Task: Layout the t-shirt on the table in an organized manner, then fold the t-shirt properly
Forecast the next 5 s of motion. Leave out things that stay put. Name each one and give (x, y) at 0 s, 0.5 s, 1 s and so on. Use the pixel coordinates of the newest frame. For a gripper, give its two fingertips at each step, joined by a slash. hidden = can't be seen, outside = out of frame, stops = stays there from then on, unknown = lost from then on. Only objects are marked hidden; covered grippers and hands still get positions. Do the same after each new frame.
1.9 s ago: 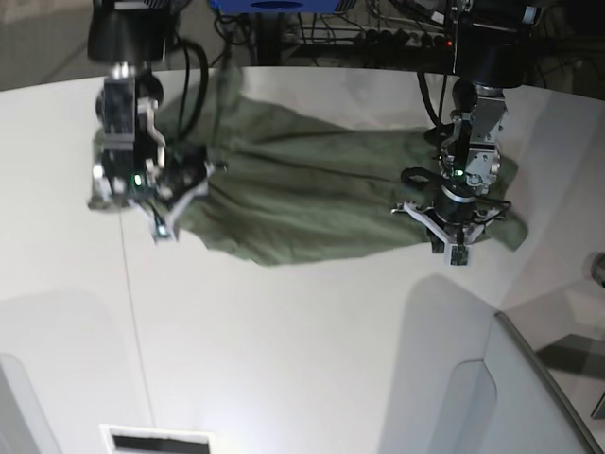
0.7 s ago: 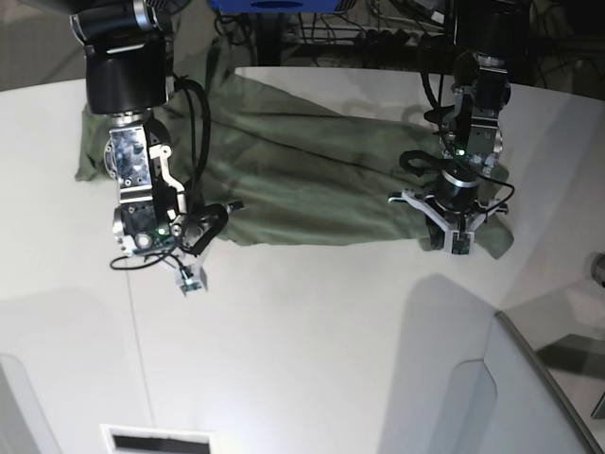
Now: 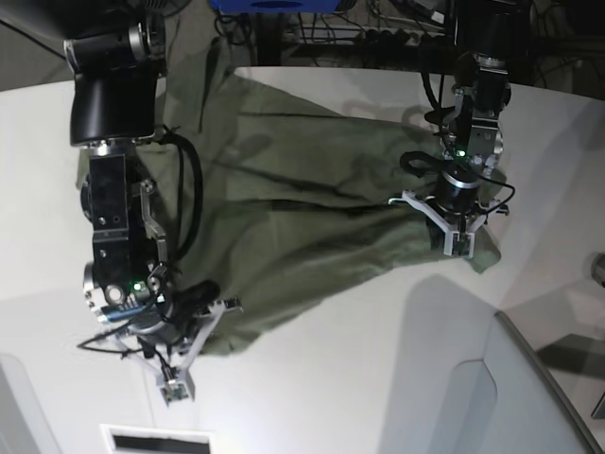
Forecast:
green t-shirt: (261, 198) (261, 195) (268, 187) (268, 186) (268, 186) (268, 188) (267, 198) (265, 200) (263, 200) (232, 206) (229, 208)
robot's left gripper: (439, 246)/(439, 246) (440, 247)/(439, 247) (440, 248)/(440, 248) (440, 246)/(439, 246) (440, 246)/(439, 246) (440, 237)/(440, 237) (441, 237)/(441, 237) (440, 247)/(440, 247) (440, 244)/(440, 244) (473, 240)/(473, 240) (471, 239)/(470, 239)
robot's right gripper: (198, 347)/(196, 348) (202, 330)/(201, 331) (213, 250)/(211, 251) (223, 242)/(185, 250) (208, 272)/(176, 280) (190, 307)/(190, 307) (212, 367)/(179, 374) (146, 314)/(146, 314) (147, 264)/(146, 264) (73, 260)/(73, 260) (91, 289)/(91, 289)

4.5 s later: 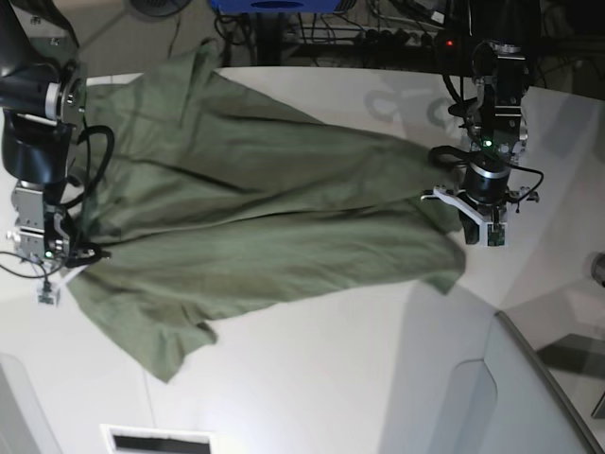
green t-shirt: (232, 206) (229, 208) (227, 210) (224, 212) (228, 213) (232, 215) (233, 214) (239, 219) stops
robot's left gripper: (473, 240)/(473, 240) (471, 239)/(470, 239) (456, 264)/(456, 264) (407, 279)/(407, 279) (375, 290)/(375, 290) (384, 358)/(384, 358) (342, 285)/(342, 285) (384, 301)/(384, 301) (387, 344)/(387, 344) (449, 244)/(448, 244) (462, 168)/(462, 168)
robot's right gripper: (73, 260)/(73, 260) (91, 289)/(91, 289) (188, 231)/(187, 231) (299, 182)/(299, 183) (287, 131)/(286, 131) (277, 147)/(276, 147) (193, 203)/(192, 203) (218, 166)/(218, 166) (208, 187)/(208, 187) stops

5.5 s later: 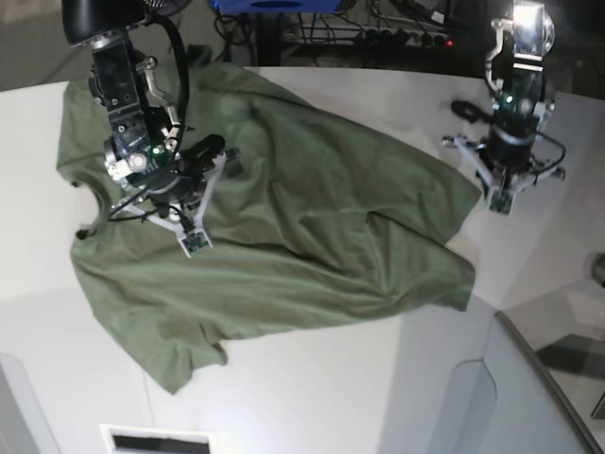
green t-shirt: (242, 219) (241, 219) (261, 207) (267, 204) (258, 210) (248, 218) (242, 218) (236, 219) (237, 216) (239, 214) (232, 231)
robot's left gripper: (491, 196)/(490, 196) (453, 205)/(453, 205) (503, 137)/(503, 137) (514, 186)/(514, 186) (471, 252)/(471, 252) (466, 268)/(466, 268) (416, 322)/(416, 322) (398, 254)/(398, 253) (447, 198)/(447, 198) (442, 252)/(441, 252) (426, 285)/(426, 285)
robot's right gripper: (205, 205)/(205, 205) (205, 202)/(205, 202) (272, 217)/(271, 218) (222, 236)/(222, 237) (152, 264)/(152, 264) (112, 279)/(112, 279) (116, 301)/(116, 301) (140, 274)/(139, 274) (143, 237)/(143, 237) (124, 218)/(123, 218) (127, 258)/(126, 258)

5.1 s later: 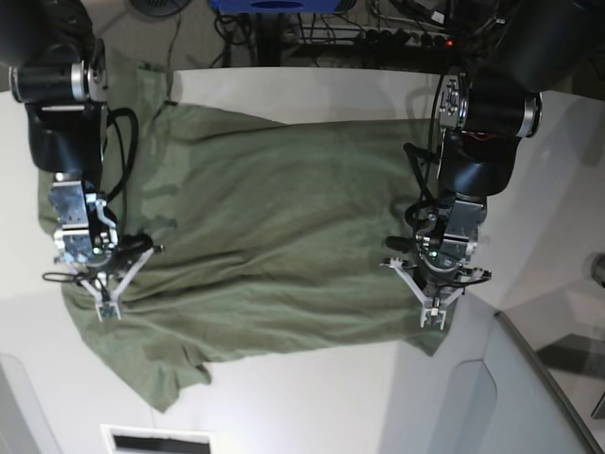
green t-shirt: (230, 236) (231, 236) (233, 237) (233, 237) (233, 237) (233, 237) (231, 243) (227, 250) (224, 257) stops
robot's left gripper: (432, 290)/(432, 290) (424, 347)/(424, 347) (459, 274)/(458, 274) (499, 196)/(499, 196) (494, 175)/(493, 175) (492, 166)/(492, 166) (501, 169)/(501, 169) (525, 176)/(524, 176) (525, 176)/(525, 176) (488, 174)/(488, 174) (442, 150)/(416, 150)
robot's right gripper: (127, 267)/(127, 267) (110, 288)/(110, 288) (203, 175)/(183, 184) (281, 112)/(248, 135) (265, 119)/(243, 134) (255, 125)/(252, 127) (258, 125)/(257, 125) (205, 226)/(204, 226) (189, 237)/(182, 241) (293, 155)/(270, 180) (272, 162)/(248, 185)

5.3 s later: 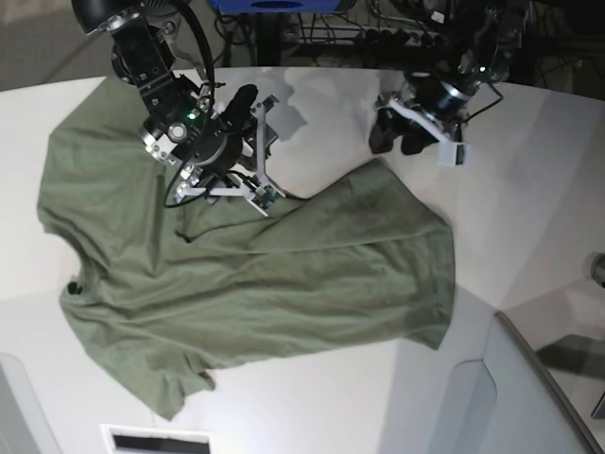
robot's left gripper: (401, 152)/(374, 151) (367, 165)/(365, 165) (390, 246)/(388, 246) (399, 295)/(397, 295) (412, 296)/(375, 306) (428, 253)/(413, 260) (429, 251)/(402, 263) (419, 259)/(393, 273) (404, 266)/(391, 273) (398, 288)/(397, 289) (421, 268)/(420, 269)
robot's right gripper: (275, 155)/(251, 178) (273, 152)/(250, 175) (268, 146)/(248, 165) (267, 147)/(249, 164) (267, 146)/(250, 164) (267, 146)/(250, 163) (267, 145)/(250, 163) (267, 145)/(250, 162) (267, 145)/(250, 162) (257, 163)/(238, 179) (166, 182)/(133, 183)

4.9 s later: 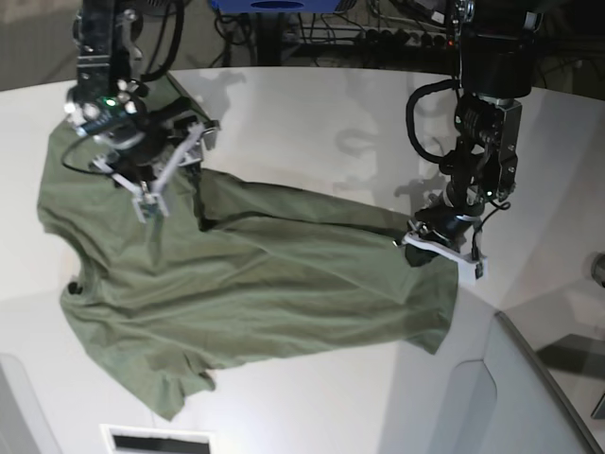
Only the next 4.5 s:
green t-shirt: (218, 259) (219, 257) (232, 244) (245, 231) (248, 225) (249, 220) (250, 216) (250, 216) (247, 219) (242, 223)
robot's left gripper: (415, 263)/(414, 263) (438, 235)/(436, 235) (485, 155)/(484, 155) (487, 142)/(485, 142) (460, 122)/(459, 122) (457, 97)/(455, 97) (503, 85)/(473, 87) (456, 232)/(456, 232) (430, 249)/(430, 249) (419, 256)/(419, 256)
robot's right gripper: (200, 178)/(167, 185) (124, 172)/(92, 167) (127, 158)/(97, 152) (105, 139)/(80, 132) (67, 160)/(49, 152) (53, 165)/(34, 157) (43, 187)/(23, 178) (98, 252)/(98, 252) (115, 293)/(114, 293) (69, 268)/(68, 268)

